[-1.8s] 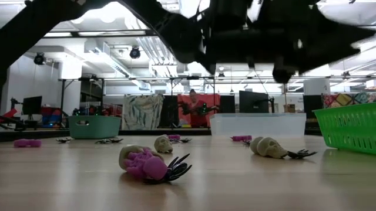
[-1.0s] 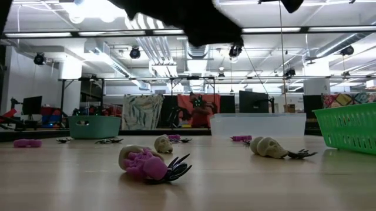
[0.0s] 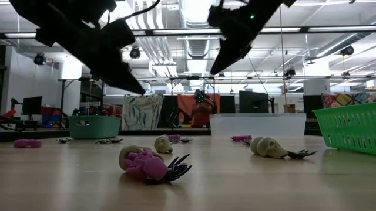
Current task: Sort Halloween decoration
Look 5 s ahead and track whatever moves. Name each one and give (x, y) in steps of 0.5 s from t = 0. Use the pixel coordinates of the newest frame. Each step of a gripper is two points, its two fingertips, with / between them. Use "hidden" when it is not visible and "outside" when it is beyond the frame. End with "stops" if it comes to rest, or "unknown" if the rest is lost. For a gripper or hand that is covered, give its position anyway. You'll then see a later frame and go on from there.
black toy spider: (115, 141) (115, 141) (115, 141) (115, 141) (118, 138) (123, 130) (140, 90) (174, 54) (206, 55) (223, 80) hidden
robot's left gripper: (143, 93)/(141, 90) (119, 115)/(117, 114) (118, 129)/(117, 133) (117, 140)/(116, 144) (117, 140)/(117, 140) (124, 125)/(124, 125) (141, 87)/(141, 87) (169, 45)/(169, 45) (210, 55)/(210, 55) (223, 83)/(223, 83) (228, 93)/(229, 93)
robot's right gripper: (211, 75)/(211, 75) (191, 100)/(191, 100) (192, 95)/(192, 95) (192, 95)/(192, 95) (193, 96)/(193, 96) (195, 97)/(195, 97) (201, 89)/(201, 89) (227, 61)/(227, 61) (245, 44)/(245, 44) stops

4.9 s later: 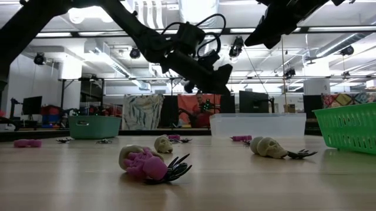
purple toy skeleton: (24, 143) (24, 143) (24, 143) (24, 143) (24, 143) (24, 143) (24, 143) (26, 143) (31, 141) (37, 132) (57, 109)
purple toy skeleton: (32, 144) (32, 144) (32, 144) (32, 144) (32, 144) (32, 144) (32, 144) (35, 143) (41, 143) (43, 143) (45, 143)
robot's left gripper: (228, 92)/(229, 92) (226, 91)/(230, 90) (215, 76)/(218, 75) (167, 77)/(166, 77) (105, 94)/(100, 94) (59, 110)/(56, 109) (20, 132)/(10, 134) (19, 139)/(9, 140) (26, 145)/(17, 146) (25, 143)/(24, 143) (53, 110)/(53, 110)
robot's right gripper: (245, 45)/(245, 45) (245, 46)/(245, 46) (245, 51)/(245, 51) (241, 53)/(241, 53) (237, 53)/(237, 53) stops

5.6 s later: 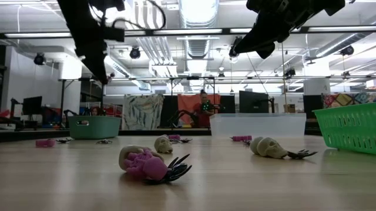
purple toy skeleton: (106, 79) (101, 96) hidden hidden hidden hidden hidden hidden hidden hidden hidden
robot's left gripper: (105, 84)/(105, 84) (96, 104)/(96, 104) (96, 119)/(96, 120) (95, 119)/(96, 121) (108, 105)/(110, 105) (142, 69)/(144, 68) (160, 63)/(160, 62) (167, 75)/(164, 75) (166, 64)/(164, 62) (142, 53)/(141, 51) (121, 35)/(119, 33)
robot's right gripper: (235, 51)/(235, 51) (235, 51)/(235, 51) (235, 51)/(235, 51) (235, 51)/(235, 51) (234, 52)/(234, 52) (228, 44)/(228, 44) (230, 47)/(230, 47) (246, 62)/(246, 62) (237, 66)/(237, 66) (208, 92)/(208, 92) (181, 110)/(181, 110)

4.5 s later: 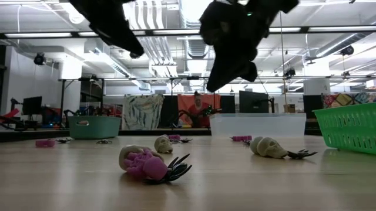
beige toy skull: (163, 144) (163, 144) (163, 144) (165, 144) (168, 143) (197, 140) (274, 136) (295, 140) stops
robot's left gripper: (142, 53)/(141, 51) (121, 35)/(119, 33) (129, 12)/(128, 12) (139, 17)/(139, 17) (146, 24)/(146, 25) (148, 28)/(148, 28) (140, 28)/(141, 28) (138, 33)/(138, 32) stops
robot's right gripper: (208, 92)/(208, 92) (181, 110)/(181, 110) (156, 127)/(159, 128) (160, 134)/(172, 136) (161, 153)/(170, 153) (169, 131)/(171, 131) (257, 91)/(257, 91) (310, 56)/(310, 56) (299, 87)/(298, 87) (296, 111)/(287, 110) (299, 139)/(287, 133)

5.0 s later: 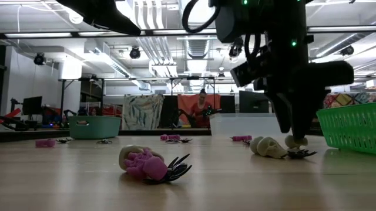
beige toy skull: (295, 142) (296, 141) (301, 141) (321, 142) (325, 144) (325, 144) (324, 143) (324, 142) (324, 141) (315, 100) (309, 76)
robot's right gripper: (299, 139)/(287, 133) (295, 148)/(286, 143) (287, 144)/(286, 143) (271, 123)/(271, 123) (292, 117)/(289, 118) (315, 139)/(308, 136) (327, 144)/(316, 140) (324, 151)/(315, 147) (316, 149)/(316, 149) (292, 116)/(292, 116) (329, 70)/(329, 70)

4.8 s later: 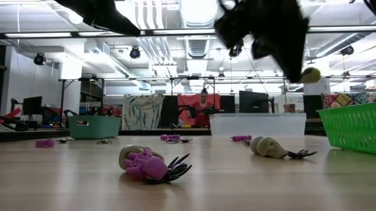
robot's left gripper: (139, 34)/(139, 34) (139, 34)/(139, 33) (139, 34)/(140, 33) (139, 36)/(139, 34) (138, 39)/(138, 36) (124, 59)/(125, 55) (115, 93)/(114, 93) (106, 115)/(103, 116) (112, 126)/(110, 128) (106, 134)/(103, 136) (106, 134)/(101, 138)
robot's right gripper: (300, 81)/(300, 81) (373, 90)/(373, 90) outside outside (346, 85)/(338, 89) (257, 35)/(250, 40) (199, 45)/(199, 47) (195, 69)/(196, 70) (195, 71)/(196, 72) (189, 61)/(189, 61) (188, 80)/(189, 80)

